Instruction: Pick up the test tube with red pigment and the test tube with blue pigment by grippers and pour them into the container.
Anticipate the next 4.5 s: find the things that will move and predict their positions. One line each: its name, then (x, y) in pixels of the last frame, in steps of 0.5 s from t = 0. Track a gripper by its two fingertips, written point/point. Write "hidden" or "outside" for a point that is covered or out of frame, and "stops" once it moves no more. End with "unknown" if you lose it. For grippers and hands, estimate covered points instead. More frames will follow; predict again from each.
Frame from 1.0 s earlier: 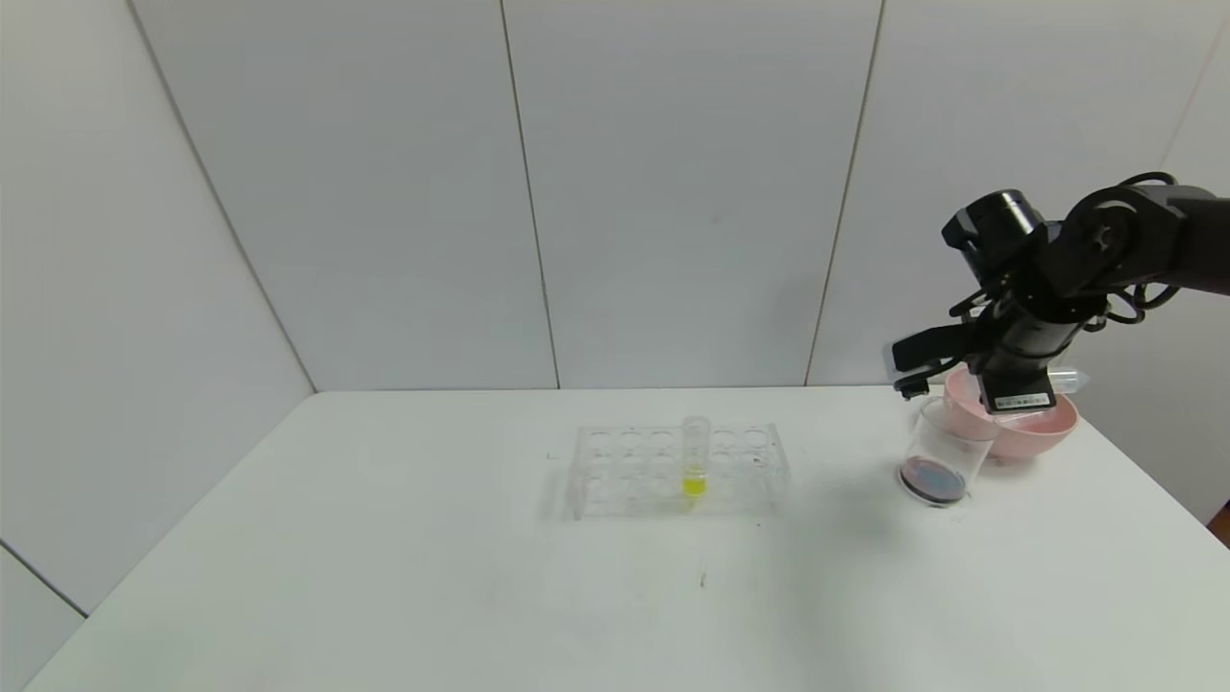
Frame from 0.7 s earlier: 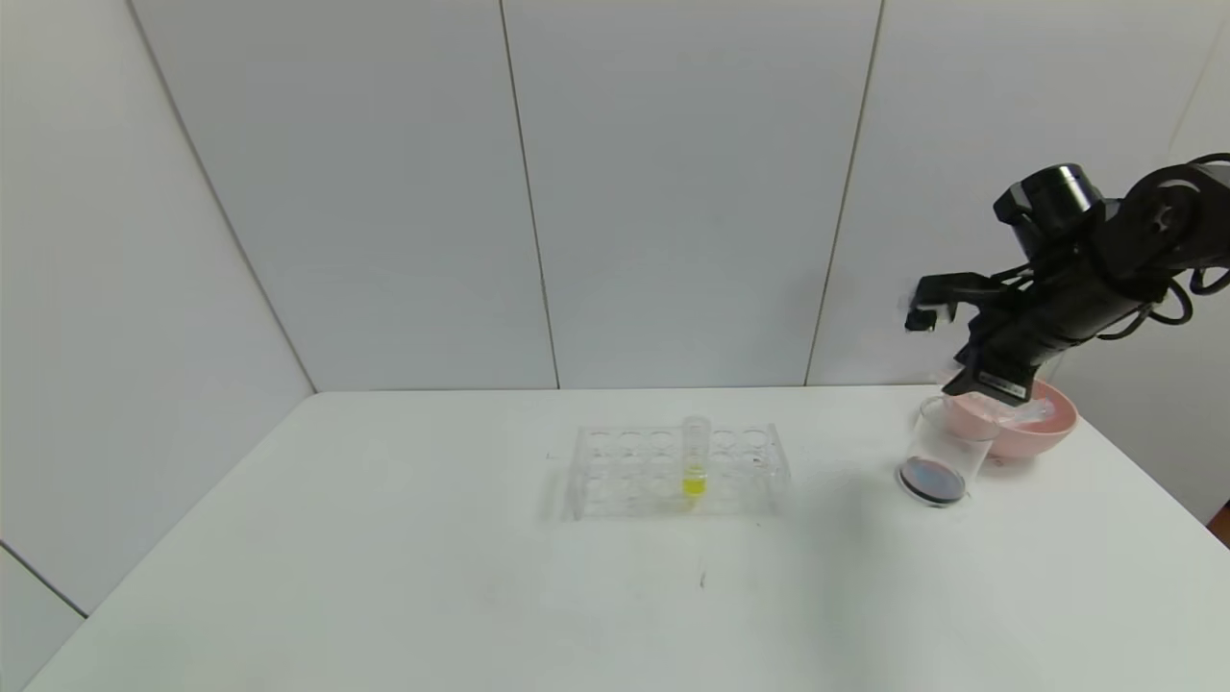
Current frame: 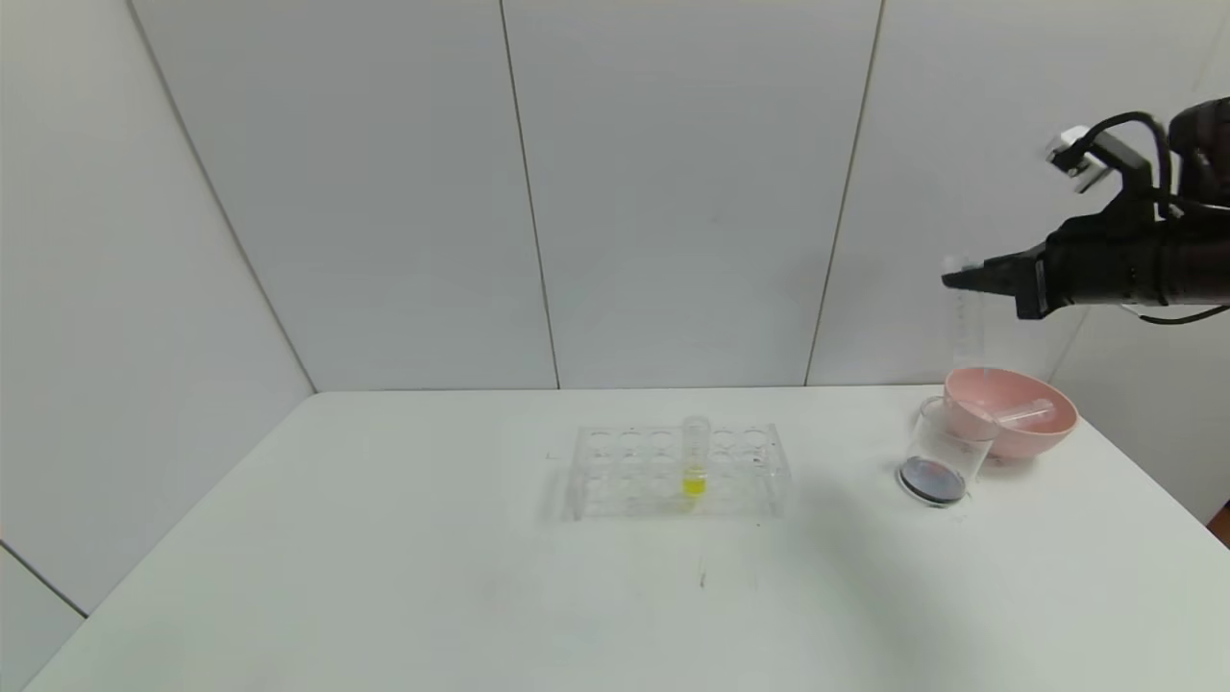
clear test tube: (965, 319) (977, 317) (997, 339) (1008, 345) (1017, 349) (1017, 393) stops
robot's right gripper: (948, 288)/(962, 280) (979, 274)/(995, 269) (1000, 309)/(1016, 304) (1024, 294)/(1041, 292) (1021, 318)/(1038, 317) (993, 326)/(1033, 322) (932, 310)/(987, 303) (936, 291)/(1005, 279) (1146, 258)/outside outside

